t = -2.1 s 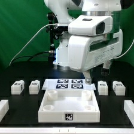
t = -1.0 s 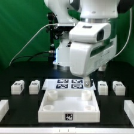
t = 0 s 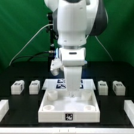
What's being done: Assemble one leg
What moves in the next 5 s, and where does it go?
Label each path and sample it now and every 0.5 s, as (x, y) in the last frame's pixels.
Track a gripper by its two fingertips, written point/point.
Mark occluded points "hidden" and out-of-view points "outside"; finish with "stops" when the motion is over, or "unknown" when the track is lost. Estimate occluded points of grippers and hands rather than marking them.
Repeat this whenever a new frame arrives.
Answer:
white square tabletop: (69, 107) (70, 106) (70, 106) (76, 108) (91, 113) (102, 117) stops
gripper: (73, 95)/(71, 86) (70, 97)/(70, 91) (70, 94)/(70, 93) (70, 94)/(70, 93) (87, 100)/(87, 99) (98, 105)/(97, 104) (98, 106)/(97, 104) (99, 110)/(96, 100) (98, 110)/(96, 100) (99, 101)/(100, 92) (110, 92)/(123, 85)

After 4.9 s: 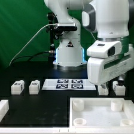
white table leg with tags: (119, 88) (119, 88) (119, 88) (119, 88) (119, 88) (119, 88) (121, 88) (122, 83) (123, 76) (125, 70) (129, 68)
gripper: (108, 93)/(119, 86) (110, 90)/(128, 86) (112, 88)/(131, 85) (113, 86)/(132, 84) (115, 87)/(133, 86) (113, 88)/(131, 88) (118, 88)/(126, 88) (118, 88)/(126, 88) (118, 78)/(126, 77) (119, 68)/(129, 67) (118, 67)/(130, 65)

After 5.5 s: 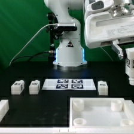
white table leg with tags: (133, 65) (129, 89) (128, 94) (127, 100) (128, 104) (128, 106) (128, 108) stops
gripper: (126, 57)/outside (123, 81)/outside (122, 89)/(133, 87) (120, 90)/(132, 89) (122, 95)/outside (121, 98)/(133, 97) (122, 101)/(133, 100) (114, 103)/outside (114, 103)/outside (113, 101)/outside (115, 103)/outside

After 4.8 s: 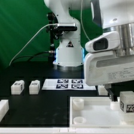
gripper: (117, 101)/outside (115, 104)/outside (120, 103)/(133, 102) (121, 102)/(133, 105) (122, 101)/(131, 107) (118, 100)/outside (116, 101)/outside (115, 103)/outside (122, 102)/(133, 105) (125, 101)/(130, 107) (121, 100)/outside

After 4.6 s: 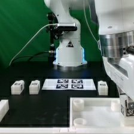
gripper: (125, 101)/(130, 107) (119, 101)/outside (115, 105)/outside (122, 105)/outside (125, 104)/(131, 109) (125, 101)/(133, 111) (119, 102)/outside (117, 105)/outside (123, 105)/outside (127, 103)/outside (129, 102)/(131, 110)

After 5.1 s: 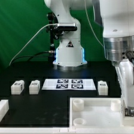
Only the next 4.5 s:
white square tabletop: (103, 117) (103, 117) (103, 117) (103, 117) (103, 117) (102, 116) (95, 113) (96, 113) (98, 115) (98, 115)
white table leg with tags: (128, 111) (128, 111) (128, 111) (128, 111) (128, 111) (128, 111) (120, 110) (120, 110) (122, 109) (122, 108)
gripper: (129, 102)/(132, 111) (126, 100)/outside (125, 101)/outside (125, 101)/outside (119, 103)/outside (120, 106)/outside (114, 105)/(127, 109) (112, 105)/(126, 109) (107, 104)/(132, 111) (107, 104)/(132, 111)

